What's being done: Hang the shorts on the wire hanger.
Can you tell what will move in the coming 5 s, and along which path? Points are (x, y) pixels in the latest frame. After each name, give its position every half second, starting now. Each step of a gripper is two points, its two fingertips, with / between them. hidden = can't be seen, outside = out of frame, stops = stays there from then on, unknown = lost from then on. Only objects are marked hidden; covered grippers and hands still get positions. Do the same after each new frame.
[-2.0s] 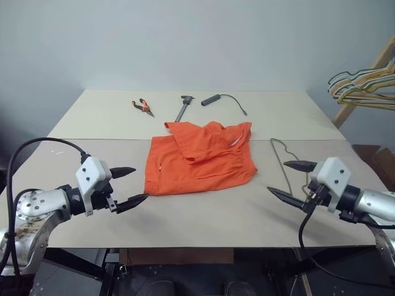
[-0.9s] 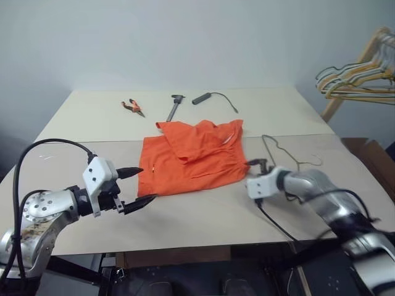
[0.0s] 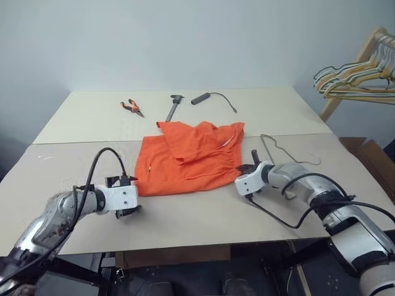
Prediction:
orange shorts: (190, 160) (188, 167) (185, 179) (194, 86) (188, 106) (177, 181) (181, 193) (183, 200) (180, 201) (180, 201) (176, 201)
olive green wire hanger: (283, 161) (279, 159) (275, 157) (281, 157) (278, 156) (268, 155) (274, 156) (278, 157) (277, 155) (274, 140) (253, 115)
left gripper: (138, 179)/(142, 206) (134, 194)/(137, 208) (132, 217)/(133, 221) (124, 62)/(126, 64) (137, 104)/(138, 107) (138, 234)/(140, 237) (141, 214)/(139, 236) (154, 177)/(155, 206) (181, 156)/(188, 181) (180, 147)/(187, 172) (184, 135)/(192, 158)
right gripper: (236, 168)/(238, 170) (237, 175)/(238, 177) (240, 184)/(241, 187) (256, 73)/(256, 75) (245, 105)/(245, 107) (236, 183)/(237, 185) (258, 186)/(257, 205) (282, 173)/(275, 195) (286, 171)/(288, 174) (290, 158)/(291, 160) (283, 126)/(283, 129)

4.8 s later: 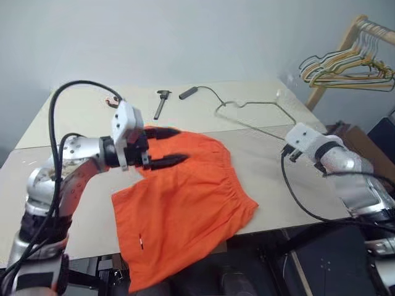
orange shorts: (179, 201) (172, 202) (169, 202) (168, 202) (170, 203) (172, 203) (176, 203) (177, 202) (180, 201) stops
olive green wire hanger: (265, 115) (235, 116) (221, 114) (215, 120) (216, 142) (221, 150) (231, 160) (272, 178) (288, 184) (291, 190) (292, 193)
left gripper: (181, 131)/(189, 156) (188, 141)/(195, 161) (190, 150)/(194, 160) (184, 158)/(184, 160) (179, 166)/(179, 169) (181, 171)/(181, 173) (177, 165)/(177, 175) (173, 160)/(177, 182) (173, 162)/(179, 189) (172, 165)/(177, 194) (171, 167)/(175, 196)
right gripper: (294, 134)/(293, 136) (268, 115)/(267, 118) (257, 105)/(256, 108) (261, 110)/(257, 126) (260, 133)/(255, 164) (248, 157)/(247, 170) (257, 176)/(256, 179) (285, 205)/(284, 208) (291, 221)/(291, 223) (298, 227)/(298, 230) (300, 234)/(300, 236)

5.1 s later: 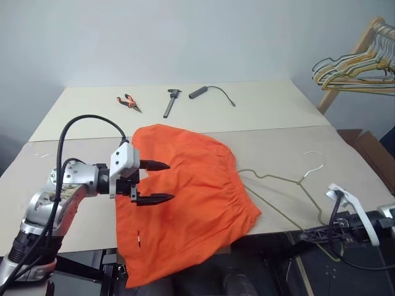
orange shorts: (181, 200) (177, 197) (178, 197) (179, 196) (174, 196) (178, 195) (178, 195) (177, 195) (178, 195) (179, 193) (171, 202)
olive green wire hanger: (291, 194) (275, 195) (284, 193) (269, 186) (267, 178) (265, 181) (255, 170) (251, 173) (242, 161) (228, 143) (210, 152)
left gripper: (170, 167)/(175, 196) (164, 171)/(169, 199) (164, 170)/(169, 198) (159, 170)/(165, 199) (161, 172)/(164, 201) (155, 172)/(161, 200) (160, 170)/(164, 198) (158, 170)/(163, 198) (157, 167)/(162, 195) (158, 150)/(162, 179) (159, 136)/(157, 162)
right gripper: (300, 235)/(300, 237) (281, 233)/(281, 236) (289, 229)/(289, 231) (276, 221)/(276, 223) (272, 210)/(272, 212) (274, 215)/(274, 217) (260, 199)/(260, 202) (256, 203)/(256, 205) (246, 189)/(246, 192) (243, 172)/(243, 174) (237, 172)/(236, 174)

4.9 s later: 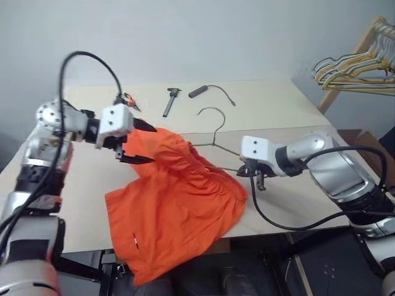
orange shorts: (172, 202) (165, 205) (160, 207) (158, 207) (158, 206) (157, 205) (171, 204) (194, 203) (198, 204) (202, 206) (204, 206)
olive green wire hanger: (211, 152) (208, 151) (207, 152) (206, 146) (204, 136) (203, 130) (199, 140) (194, 157) (196, 160) (197, 163) (198, 172)
left gripper: (157, 131)/(155, 160) (166, 157)/(166, 167) (168, 163)/(169, 166) (167, 160)/(167, 162) (166, 158)/(167, 161) (166, 156)/(166, 158) (162, 161)/(162, 163) (156, 172)/(156, 174) (158, 176)/(158, 179) (160, 182)/(160, 184) (160, 186)/(160, 188)
right gripper: (237, 172)/(236, 175) (236, 172)/(235, 174) (236, 168)/(234, 175) (274, 145)/(263, 162) (275, 169)/(260, 187) (236, 197)/(231, 205) (235, 189)/(235, 191) (257, 171)/(257, 173) (262, 174)/(262, 176) (267, 177)/(267, 179) (267, 169)/(266, 177)

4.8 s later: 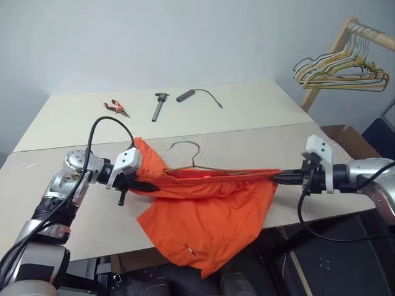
orange shorts: (204, 207) (203, 204) (203, 202) (203, 202) (203, 201) (203, 201) (204, 201) (204, 200) (204, 199) (206, 198) (209, 197)
olive green wire hanger: (197, 172) (199, 171) (200, 170) (201, 167) (201, 165) (206, 167) (211, 166) (215, 167) (217, 166) (214, 161) (218, 158)
left gripper: (159, 187)/(159, 190) (162, 184)/(162, 186) (165, 180)/(165, 182) (165, 177)/(165, 180) (160, 175)/(160, 180) (149, 162)/(148, 182) (146, 160)/(146, 174) (142, 157)/(142, 163) (138, 156)/(138, 159) (142, 158)/(139, 168) (125, 163)/(125, 180)
right gripper: (270, 177)/(270, 179) (264, 158)/(260, 173) (249, 146)/(243, 169) (209, 157)/(207, 169) (209, 165)/(208, 167) (214, 166)/(213, 168) (218, 165)/(217, 167) (223, 166)/(222, 168) (226, 164)/(225, 166) (221, 159)/(220, 161) (226, 157)/(225, 159)

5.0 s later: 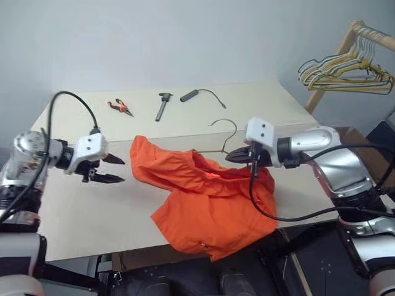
orange shorts: (209, 197) (208, 197) (207, 196) (205, 197) (202, 197) (199, 197) (200, 198) (206, 199) (224, 194) (290, 165) (349, 159)
olive green wire hanger: (218, 158) (217, 158) (216, 158) (212, 161) (210, 158) (208, 156) (212, 159) (225, 161) (254, 156) (344, 125) hidden
left gripper: (125, 163)/(125, 180) (148, 162)/(147, 172) (170, 160)/(170, 165) (182, 157)/(182, 159) (180, 154)/(180, 156) (178, 152)/(178, 154) (176, 147)/(178, 152) (174, 129)/(179, 141) (177, 110)/(186, 130) (197, 92)/(211, 117) (203, 99)/(215, 123)
right gripper: (226, 157)/(225, 159) (225, 156)/(224, 158) (224, 155)/(222, 158) (227, 150)/(223, 159) (228, 162)/(225, 168) (228, 174)/(228, 177) (233, 178)/(233, 180) (246, 184)/(246, 187) (270, 186)/(270, 188) (335, 168)/(335, 170) (391, 147)/(391, 150)

